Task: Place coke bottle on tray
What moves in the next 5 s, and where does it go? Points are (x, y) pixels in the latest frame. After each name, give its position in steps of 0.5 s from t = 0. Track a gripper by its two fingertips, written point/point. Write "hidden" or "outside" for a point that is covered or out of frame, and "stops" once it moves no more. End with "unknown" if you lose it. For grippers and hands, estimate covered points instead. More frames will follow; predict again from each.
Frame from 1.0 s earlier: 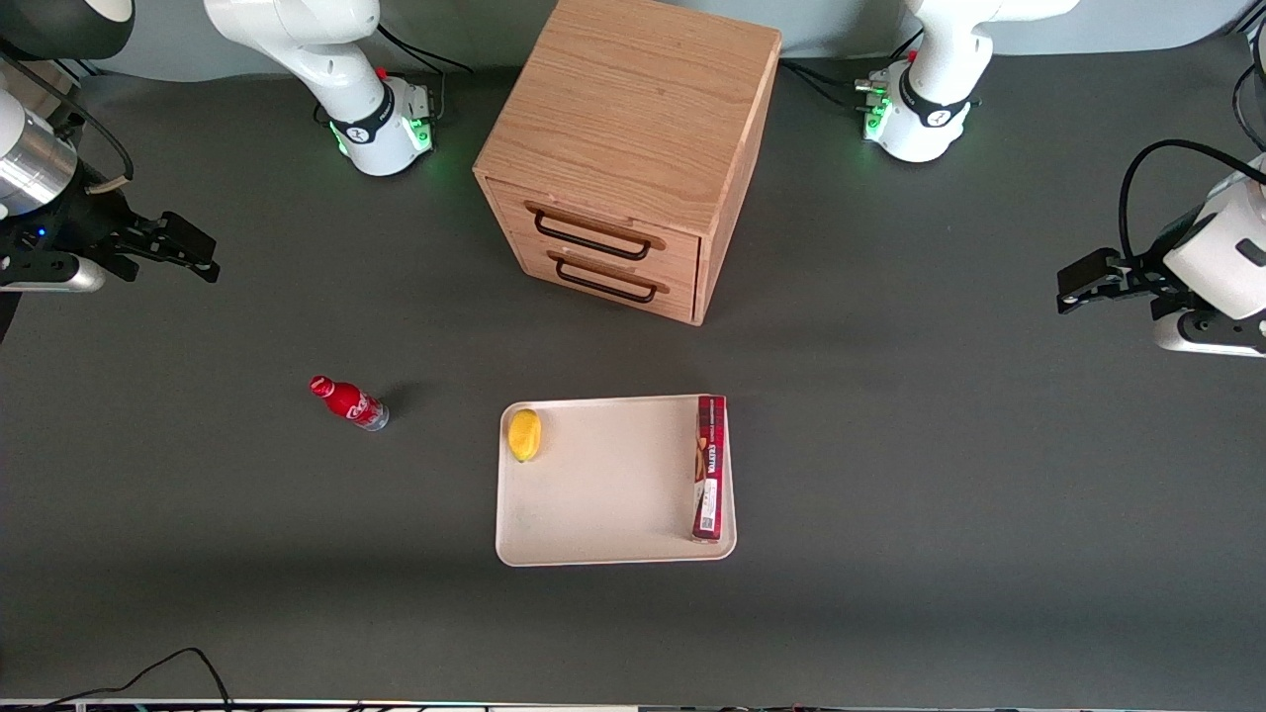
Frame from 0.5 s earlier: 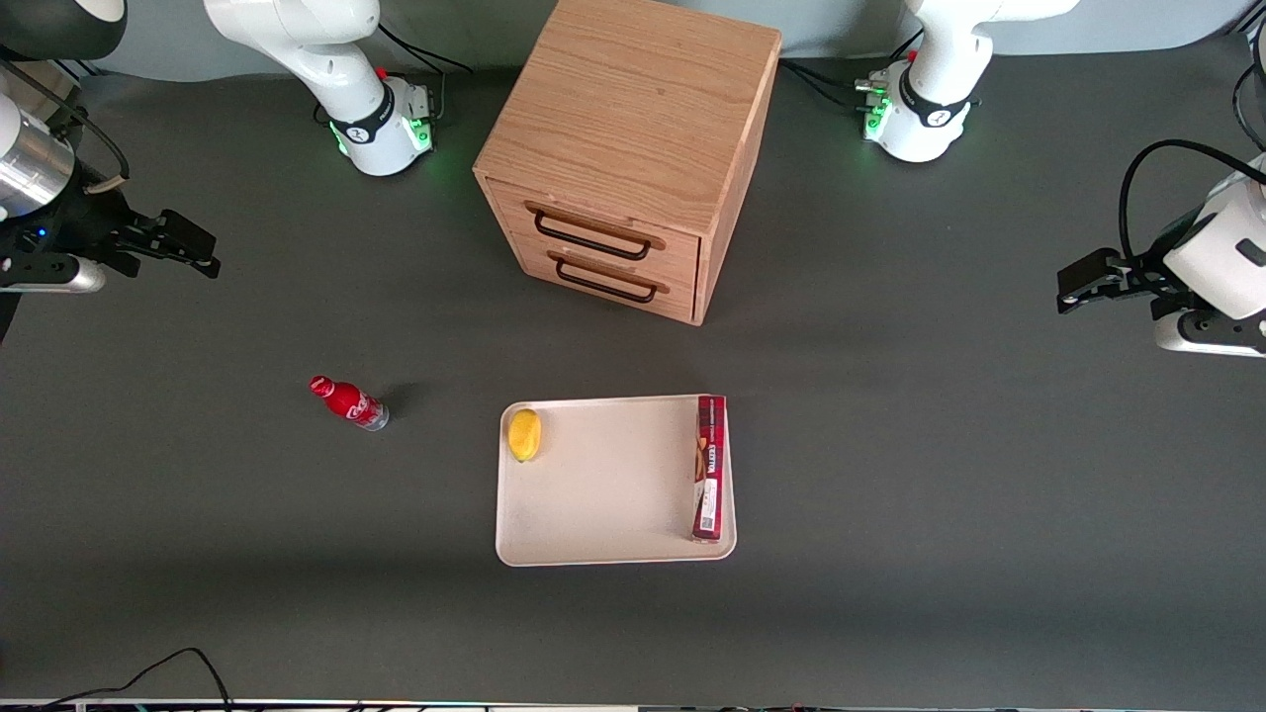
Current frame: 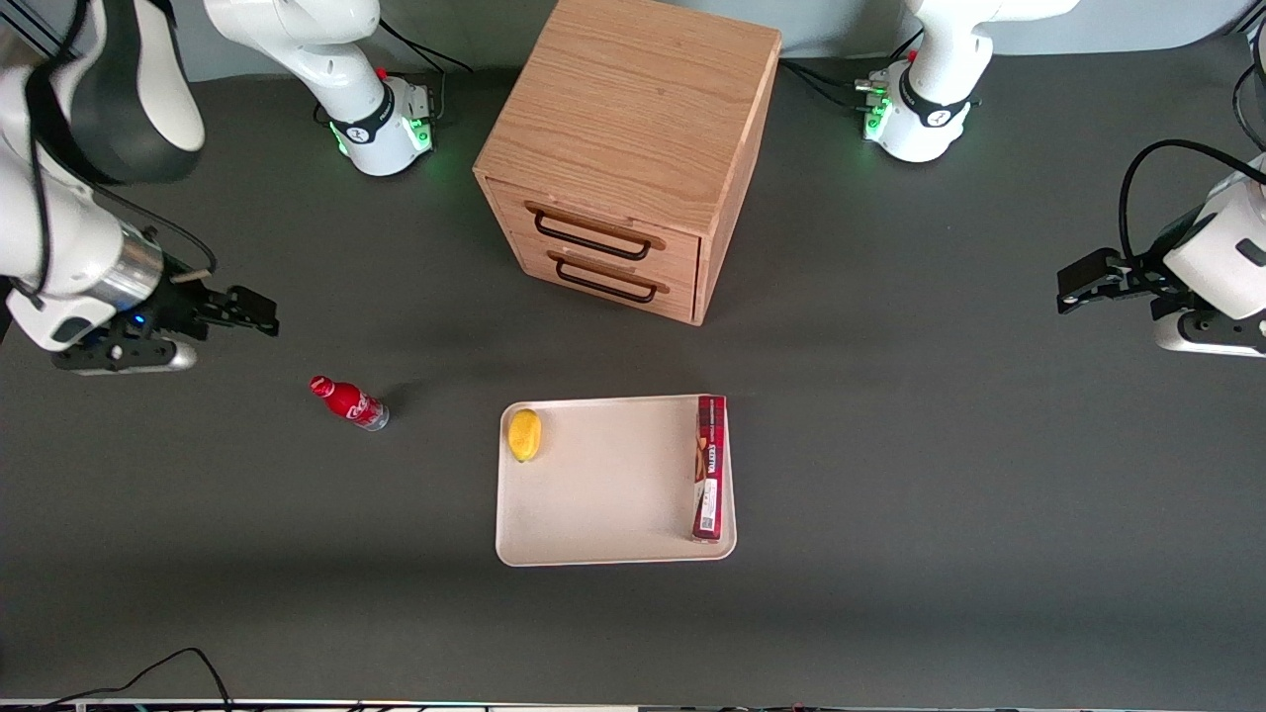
red coke bottle: (350, 403) (350, 403) (350, 403) (350, 403) (343, 400) (296, 373) (267, 358) (346, 411) (461, 487) (518, 512) (520, 520)
gripper: (210, 335)/(275, 331) (275, 371)/(332, 366) (292, 378)/(344, 374) (301, 383)/(342, 380) (315, 384)/(333, 383) (287, 370)/(307, 368) (199, 320)/(222, 320) (304, 386)/(326, 391) (434, 465)/(454, 473) (491, 487)/(510, 496) (498, 496)/(516, 505)

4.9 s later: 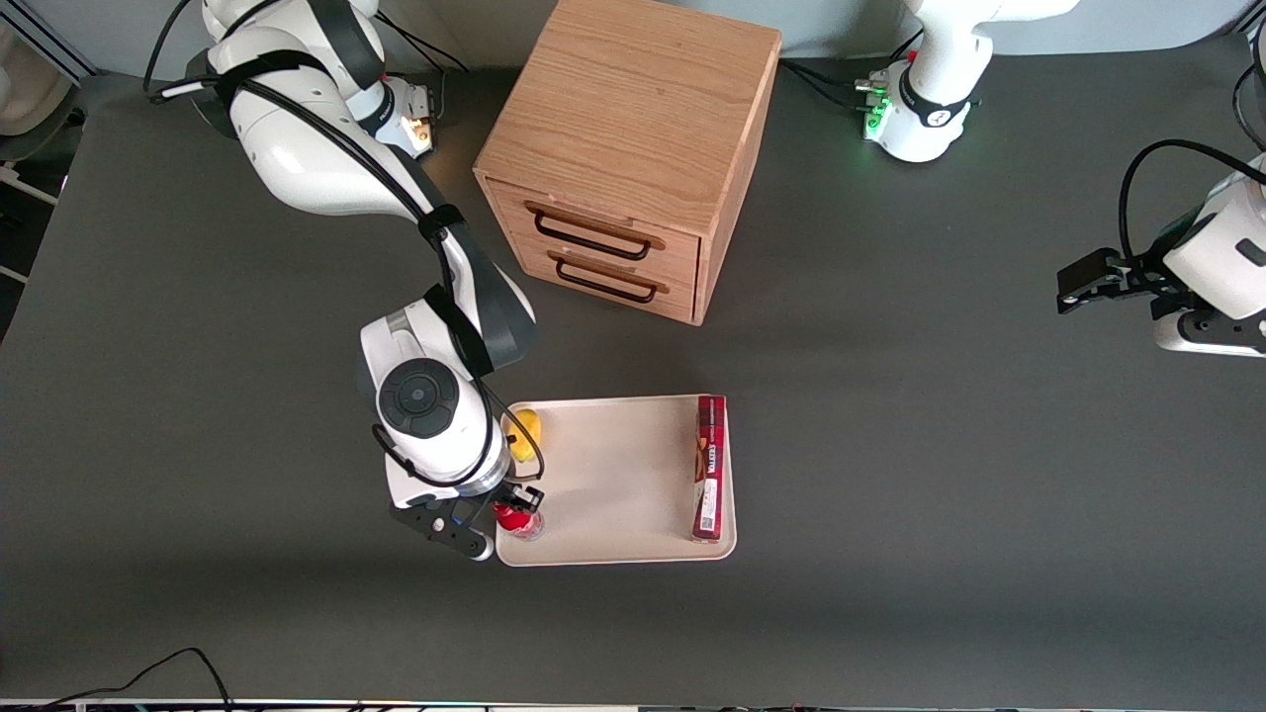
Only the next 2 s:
gripper: (497, 496)/(515, 505) (485, 494)/(520, 512) (407, 465)/(468, 488) (236, 377)/(308, 387) (198, 312)/(268, 320)

